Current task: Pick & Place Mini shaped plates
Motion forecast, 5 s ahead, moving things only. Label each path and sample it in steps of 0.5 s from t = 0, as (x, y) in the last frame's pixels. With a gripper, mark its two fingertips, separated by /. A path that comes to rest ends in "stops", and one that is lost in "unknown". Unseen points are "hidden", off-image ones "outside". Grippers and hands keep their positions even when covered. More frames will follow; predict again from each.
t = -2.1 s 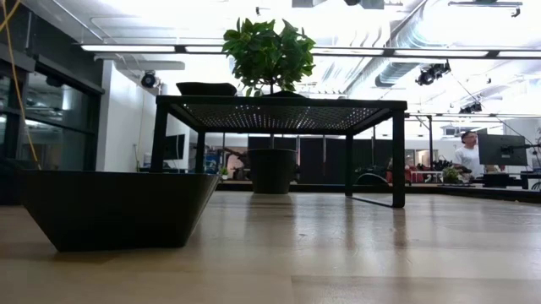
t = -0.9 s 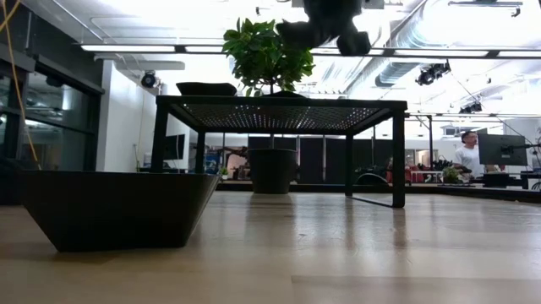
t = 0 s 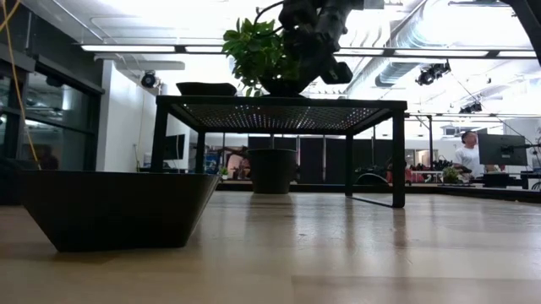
robot's left gripper: outside outside outside outside outside outside (143, 42)/(143, 37) (123, 90)/(126, 85) (70, 137)/(79, 132) (37, 152)/(46, 151) (18, 167)/(25, 172)
robot's right gripper: (301, 84)/(301, 84) (299, 87)/(299, 87) (298, 92)/(298, 93) (295, 89)/(299, 95) (293, 78)/(300, 89) (318, 33)/(324, 44) (359, 16)/(363, 25) outside/(387, 8) outside/(406, 10) (412, 8)/(411, 22) (410, 5)/(409, 20)

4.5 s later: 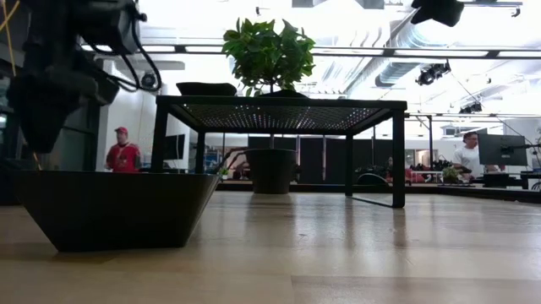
angular black mini dish: (206, 93) (206, 93) (206, 93) (206, 93) (206, 93) (217, 92) stops
angular black mini dish: (19, 186) (19, 186) (19, 186) (19, 186) (21, 186) (70, 120) (147, 64) (204, 46) (215, 64) (223, 77) (224, 80)
robot's left gripper: (37, 152)/(46, 151) (18, 167)/(25, 172) (15, 182)/(24, 188) (11, 184)/(18, 187) (36, 171)/(36, 171) (79, 99)/(79, 99) (135, 53)/(135, 53) (209, 28)/(209, 28) (222, 59)/(222, 59) (203, 66)/(203, 66) (201, 69)/(201, 69)
robot's right gripper: (412, 8)/(411, 22) (410, 5)/(409, 20) (409, 3)/(408, 18) (408, 3)/(406, 17) (409, 3)/(406, 16) (409, 3)/(406, 16) (409, 3)/(406, 16) (407, 6)/(406, 20) (403, 16)/(406, 27) (405, 18)/(408, 29) (407, 19)/(410, 30)

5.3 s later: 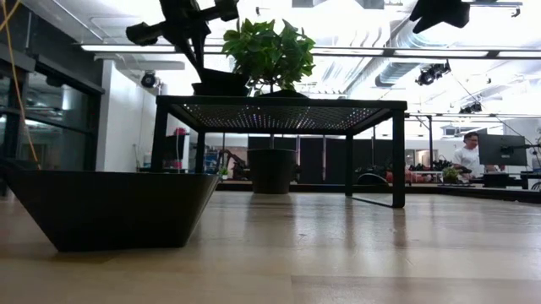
angular black mini dish: (223, 83) (224, 89) (221, 90) (220, 91) (218, 92) stops
robot's left gripper: (201, 74)/(201, 74) (202, 79)/(209, 77) (201, 82)/(207, 80) (214, 75)/(220, 71) (224, 75)/(229, 73) (222, 90)/(227, 89) (223, 81)/(228, 80) (199, 39)/(203, 37) (143, 30)/(147, 27) (33, 41)/(39, 36) outside
robot's right gripper: (410, 21)/(412, 31) (415, 17)/(418, 28) (418, 16)/(421, 28) (426, 20)/(428, 31) (426, 20)/(428, 31) (425, 19)/(428, 31) (426, 19)/(428, 31) (427, 19)/(429, 31) stops

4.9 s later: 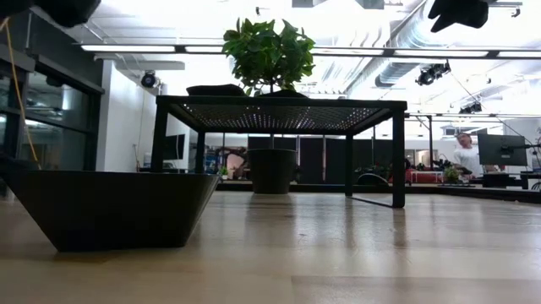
angular black mini dish: hidden hidden hidden hidden hidden hidden hidden (118, 38) (205, 41) (225, 68) (221, 73)
robot's left gripper: outside outside outside outside outside outside outside (150, 10)/(150, 10) (213, 34)/(213, 34) (235, 61)/(235, 61) (230, 68)/(230, 68)

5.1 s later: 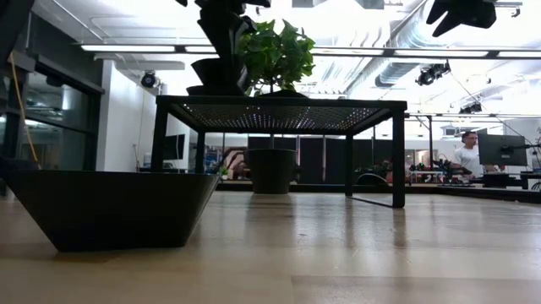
angular black mini dish: (220, 73) (220, 73) (218, 75) (219, 78) (220, 82) (220, 89) (221, 93) stops
robot's left gripper: (229, 67)/(229, 67) (229, 66)/(229, 66) (229, 69)/(229, 69) (227, 71)/(227, 71) (229, 80)/(229, 80) (229, 83)/(229, 83) (232, 83)/(223, 80) (231, 62)/(223, 57) (217, 24)/(207, 13) outside (86, 35)/(77, 14)

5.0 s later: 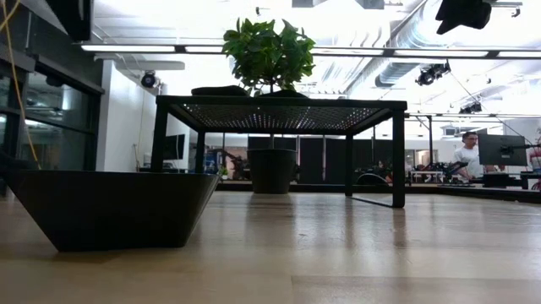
round black mini plate: hidden hidden hidden hidden hidden hidden (130, 121) (212, 3) (259, 8) (302, 15) (307, 9)
robot's left gripper: (86, 35)/(77, 14) (27, 143)/(32, 130) (80, 174)/(91, 165) (82, 198)/(93, 190) (80, 196)/(86, 191) (75, 192)/(75, 192) (76, 121)/(76, 121) outside (238, 9)/(238, 9) (288, 17)/(288, 17) (286, 18)/(286, 18)
robot's right gripper: (437, 20)/(437, 33) (436, 20)/(438, 33) (436, 20)/(437, 33) (435, 20)/(437, 33) (436, 21)/(438, 33) (437, 21)/(439, 33) (440, 22)/(441, 34) (440, 22)/(441, 34) (440, 22)/(441, 34) (439, 22)/(441, 34) (414, 2)/(416, 17)

